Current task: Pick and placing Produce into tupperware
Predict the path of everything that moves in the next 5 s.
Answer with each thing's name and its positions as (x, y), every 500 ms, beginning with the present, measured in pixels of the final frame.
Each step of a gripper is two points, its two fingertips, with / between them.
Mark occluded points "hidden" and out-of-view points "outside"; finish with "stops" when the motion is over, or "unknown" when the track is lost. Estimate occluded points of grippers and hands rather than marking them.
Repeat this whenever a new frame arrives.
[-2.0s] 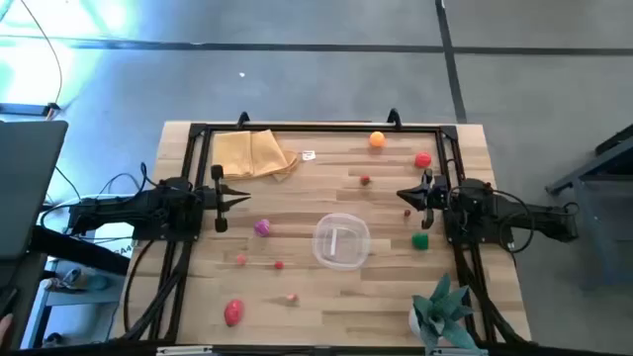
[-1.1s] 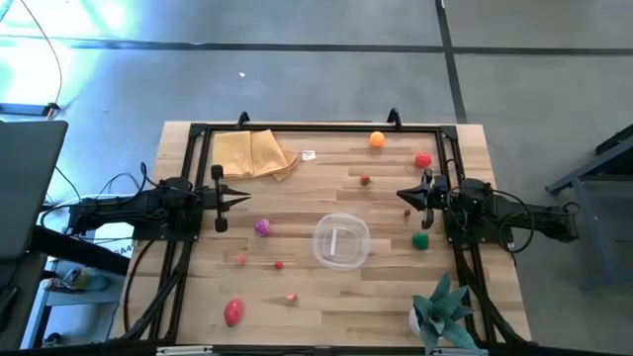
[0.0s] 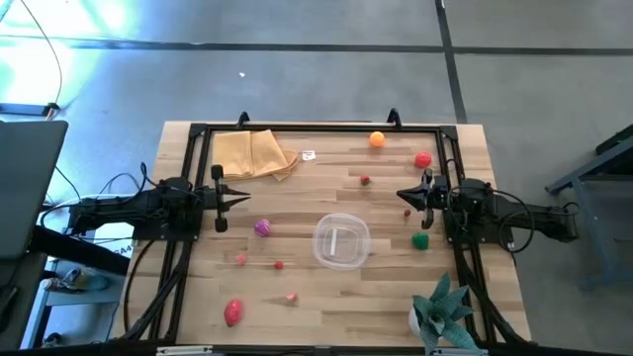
clear plastic tupperware: (341, 241) (341, 241) (341, 241) (341, 241) (341, 241) (341, 241) (341, 241) (341, 241) (341, 241) (335, 241) (327, 238)
robot's left gripper: (251, 196)/(251, 198) (251, 196)/(251, 198) (251, 196)/(251, 198) (251, 196)/(251, 198) (249, 191)/(249, 192) (247, 193)/(247, 194) (231, 200)/(231, 202) (236, 200)/(236, 202) stops
robot's right gripper: (396, 194)/(396, 194) (396, 194)/(396, 194) (396, 194)/(396, 194) (396, 194)/(396, 194) (396, 193)/(396, 192) (398, 190)/(398, 190) (400, 189)/(400, 189) (402, 190)/(402, 190) (381, 218)/(381, 218) (370, 245)/(370, 245) (353, 241)/(353, 241)

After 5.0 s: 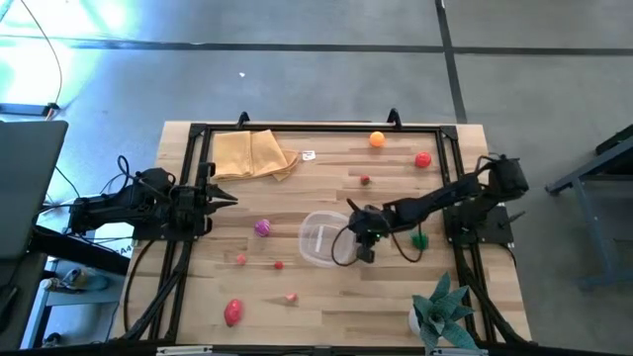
robot's right gripper: (353, 241)/(353, 241) (351, 225)/(351, 225) (350, 221)/(350, 221) (352, 206)/(352, 206) (367, 178)/(367, 178) (416, 179)/(416, 179) (429, 197)/(429, 197) (432, 207)/(432, 207) (435, 228)/(435, 228) (432, 230)/(440, 228) (428, 228)/(438, 226)

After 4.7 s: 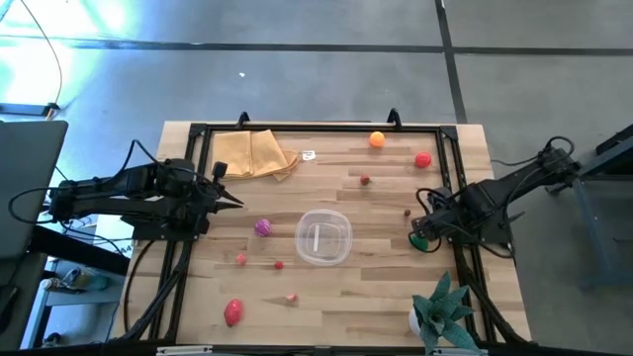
robot's right gripper: (430, 229)/(440, 227) (426, 229)/(437, 226) (422, 234)/(433, 232) (420, 241)/(430, 239) (417, 237)/(428, 236) (414, 237)/(428, 235) (410, 241)/(426, 238) (406, 241)/(421, 238) stops

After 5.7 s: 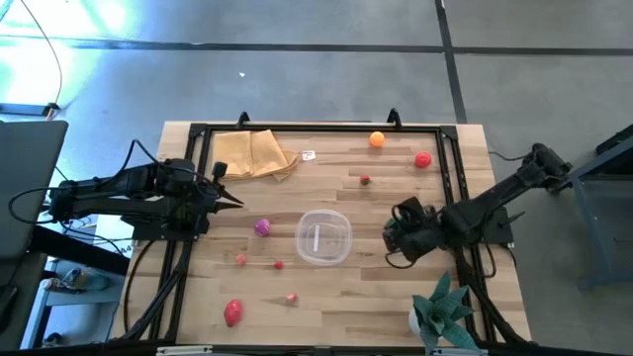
green toy pepper: (395, 226) (351, 209) (322, 215) hidden hidden hidden hidden (315, 222) stops
robot's right gripper: (386, 227)/(396, 220) (342, 208)/(349, 197) (312, 227)/(316, 215) (315, 234)/(319, 222) (315, 238)/(318, 224) (314, 238)/(318, 223) (322, 223)/(330, 207) (386, 200)/(402, 192) (399, 211)/(415, 208) (402, 213)/(418, 213) (400, 214)/(415, 214)

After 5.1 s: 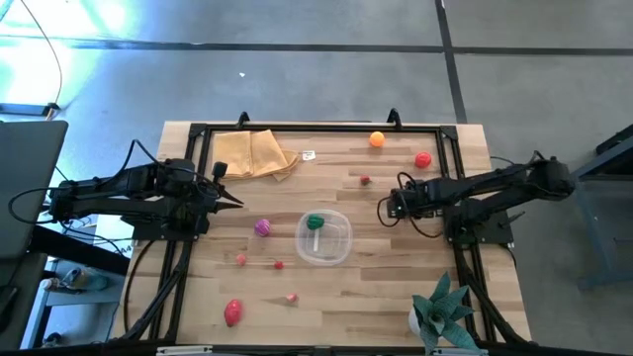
robot's right gripper: (400, 213)/(415, 213) (398, 213)/(412, 213) (399, 215)/(410, 214) (400, 215)/(408, 214) (401, 215)/(406, 215) (401, 215)/(406, 214) (398, 209)/(403, 208) (360, 193)/(364, 190) (327, 217)/(329, 212) (331, 229)/(333, 224) (333, 233)/(335, 228)

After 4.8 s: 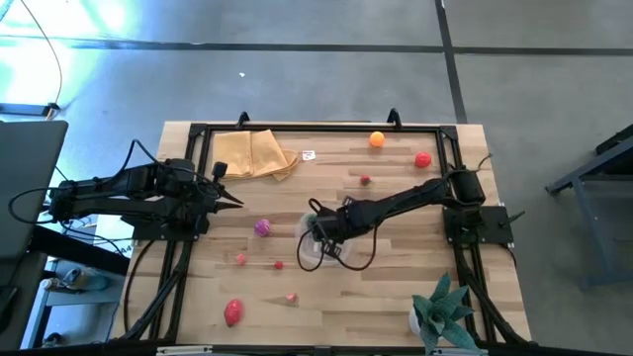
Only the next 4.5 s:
robot's right gripper: (333, 231)/(336, 226) (332, 234)/(334, 229) (330, 234)/(333, 229) (328, 229)/(333, 220) (355, 176)/(365, 171) (356, 175)/(365, 171) (354, 175)/(367, 170) (359, 181)/(371, 178) stops

